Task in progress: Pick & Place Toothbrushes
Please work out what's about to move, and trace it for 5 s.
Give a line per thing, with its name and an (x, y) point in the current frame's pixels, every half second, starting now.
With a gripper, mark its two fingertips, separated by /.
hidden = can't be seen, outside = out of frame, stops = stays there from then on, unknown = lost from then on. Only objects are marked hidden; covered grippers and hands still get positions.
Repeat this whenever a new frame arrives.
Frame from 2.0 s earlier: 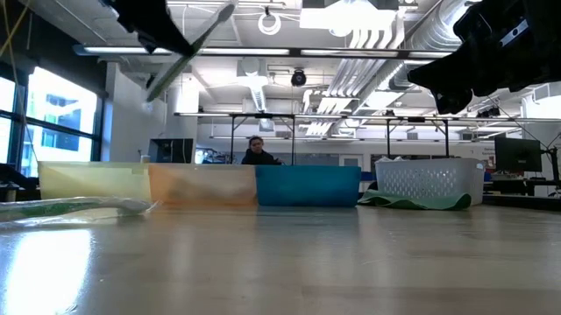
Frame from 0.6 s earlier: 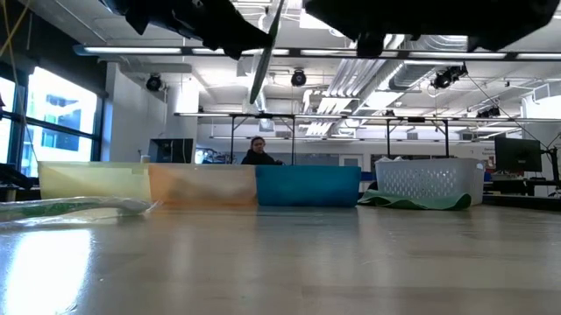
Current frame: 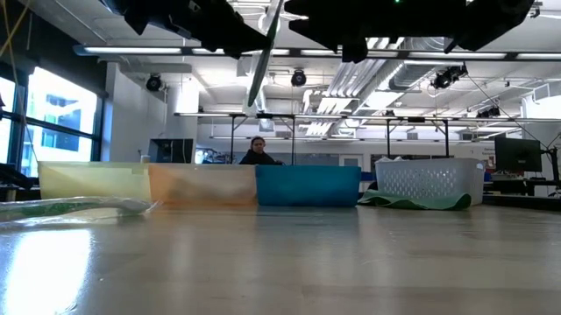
wrapped green toothbrush: (266, 45) (268, 44) (272, 38) (280, 40) (286, 42) (285, 43) (287, 45) (295, 50) (353, 43) (422, 82) (438, 114)
robot's left gripper: (268, 45)/(268, 44) (270, 43)/(270, 43) (274, 36)/(274, 35) (285, 38)/(285, 38) (286, 39)/(285, 39) (286, 40)/(285, 39) (288, 41)/(283, 36) (284, 44)/(278, 41) (247, 54)/(240, 54) (208, 52)/(200, 51) (204, 44)/(196, 43)
robot's right gripper: (285, 7)/(289, 23) (283, 2)/(287, 19) outside/(283, 10) outside/(284, 12) (281, 6)/(282, 10) (281, 9)/(281, 10) (281, 10)/(281, 11) (289, 22)/(289, 22) (341, 29)/(341, 29) (416, 68)/(417, 68) (434, 97)/(434, 97)

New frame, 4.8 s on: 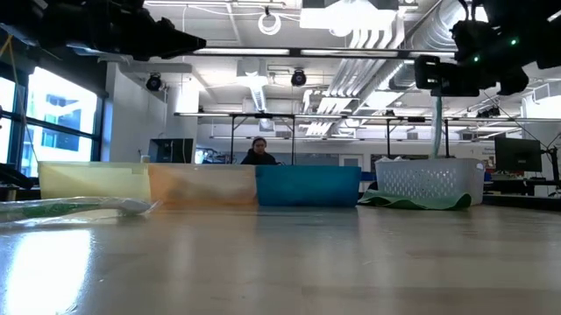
wrapped green toothbrush: (438, 107) (437, 124) hidden hidden hidden hidden hidden hidden hidden hidden hidden
robot's left gripper: (204, 42)/(196, 41) (204, 47)/(196, 45) (204, 47)/(196, 46) (203, 50)/(195, 49) (202, 57)/(193, 57) (202, 56)/(194, 55) (202, 57)/(194, 53) (179, 65)/(166, 55) (147, 76)/(133, 58) (93, 101)/(83, 87) (52, 136)/(38, 120)
robot's right gripper: (434, 91)/(435, 92) (434, 112)/(435, 112) (438, 136)/(442, 137) (429, 119)/(441, 120) (377, 50)/(378, 59) (367, 58)/(367, 62) (361, 80)/(361, 80) (363, 77)/(363, 77) (363, 77)/(363, 77) (364, 81)/(364, 81) (364, 85)/(364, 85)

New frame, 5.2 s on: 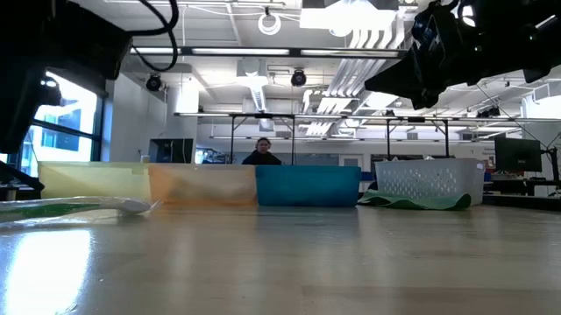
wrapped green toothbrush: (54, 209) (54, 209) (54, 209) (55, 209) (58, 210) (62, 210) (120, 188) (198, 136) (264, 73) (305, 40) (308, 50)
robot's left gripper: (9, 151)/outside outside outside outside outside outside (51, 201)/(50, 200) (184, 176)/(183, 175) (284, 90)/(283, 89) (305, 66)/(304, 66) (303, 75)/(303, 74)
robot's right gripper: (365, 86)/(365, 86) (365, 89)/(365, 90) (366, 91)/(366, 92) (366, 93)/(366, 93) (366, 94)/(366, 94) (367, 94)/(367, 94) (367, 94)/(367, 95) (368, 79)/(368, 79) (367, 26)/(367, 26) (355, 19)/(354, 25) (307, 31)/(310, 42)

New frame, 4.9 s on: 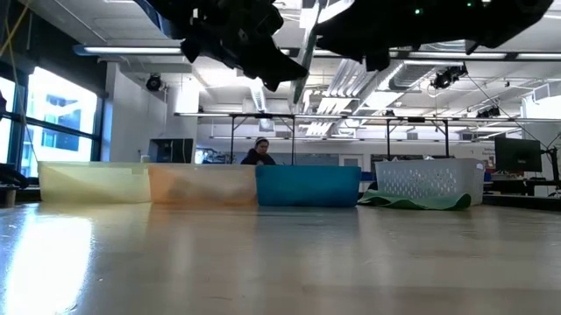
wrapped green toothbrush: (308, 50) (308, 49) (308, 48) (309, 47) (342, 66) (375, 85) (408, 109) (436, 133) hidden hidden hidden
robot's left gripper: (303, 75)/(303, 74) (303, 76)/(302, 75) (303, 76)/(302, 75) (306, 77)/(300, 71) (307, 76)/(299, 72) (293, 96)/(284, 96) (272, 70)/(261, 69) stops
robot's right gripper: (314, 29)/(317, 41) (302, 26)/(304, 32) (303, 32)/(304, 33) (303, 31)/(303, 32) (311, 45)/(311, 46) (354, 70)/(355, 70) (398, 97)/(400, 97) (430, 126)/(432, 126) (435, 139)/(437, 139) (412, 126)/(420, 126) (378, 101)/(380, 104)

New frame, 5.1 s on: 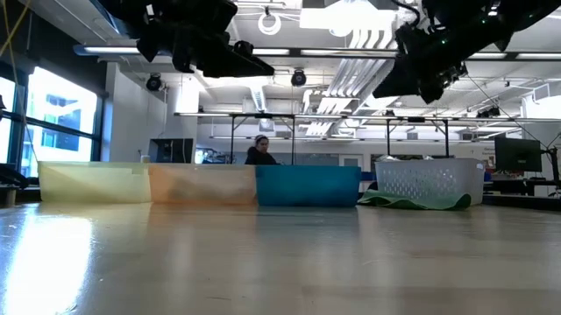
robot's left gripper: (270, 72)/(259, 72) (270, 72)/(259, 72) (271, 70)/(260, 70) (278, 55)/(272, 52) (250, 37)/(249, 37) (223, 47)/(223, 47) (182, 46)/(182, 46) (159, 58)/(159, 58) (148, 64)/(148, 64) (153, 91)/(153, 91) (153, 95)/(153, 95)
robot's right gripper: (374, 96)/(375, 97) (358, 73)/(358, 73) (348, 80)/(348, 80) (329, 46)/(329, 47) (338, 29)/(338, 29) (361, 4)/(361, 4) (369, 9)/(369, 9) (374, 10)/(374, 10) outside outside outside

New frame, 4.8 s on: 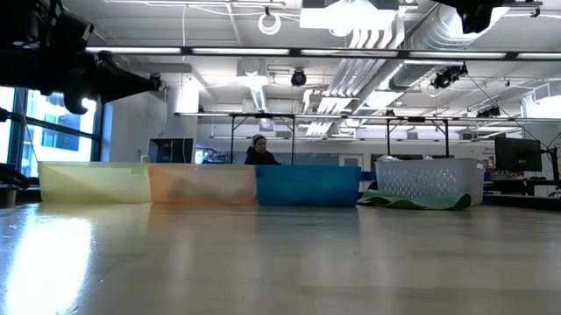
robot's right gripper: outside outside outside (463, 2)/(463, 2) (437, 69)/(437, 69) (435, 74)/(435, 74) stops

